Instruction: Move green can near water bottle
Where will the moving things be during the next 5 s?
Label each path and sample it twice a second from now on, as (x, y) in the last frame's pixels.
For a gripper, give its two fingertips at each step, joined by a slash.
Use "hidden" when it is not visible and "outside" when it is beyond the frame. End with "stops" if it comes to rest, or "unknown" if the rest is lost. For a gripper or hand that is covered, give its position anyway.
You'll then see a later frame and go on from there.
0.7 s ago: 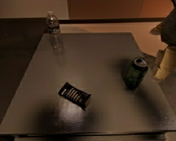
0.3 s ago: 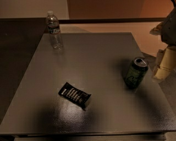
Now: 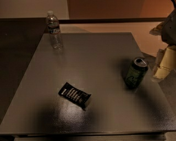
green soda can: (137, 73) (137, 73) (137, 73) (137, 73) (137, 73) (137, 73) (136, 72) (134, 71) (126, 63) (116, 54) (104, 47)
robot gripper: (155, 80)/(150, 33) (151, 83)/(148, 36) (148, 86)/(146, 41) (144, 89)/(145, 45) (142, 90)/(144, 48) (138, 84)/(142, 55) (134, 79)/(139, 62) (131, 76)/(136, 61) (123, 66)/(128, 53) (113, 57)/(118, 45) (100, 49)/(105, 38)

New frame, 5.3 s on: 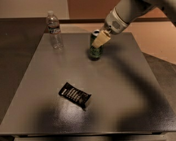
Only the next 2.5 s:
green soda can: (97, 44) (87, 41) (79, 40) (75, 40) (72, 41) (71, 41)
robot gripper: (93, 46)/(98, 35) (83, 42)/(88, 32) (75, 40)/(80, 31) (71, 41)/(76, 31) (68, 42)/(73, 32) (67, 42)/(72, 33)

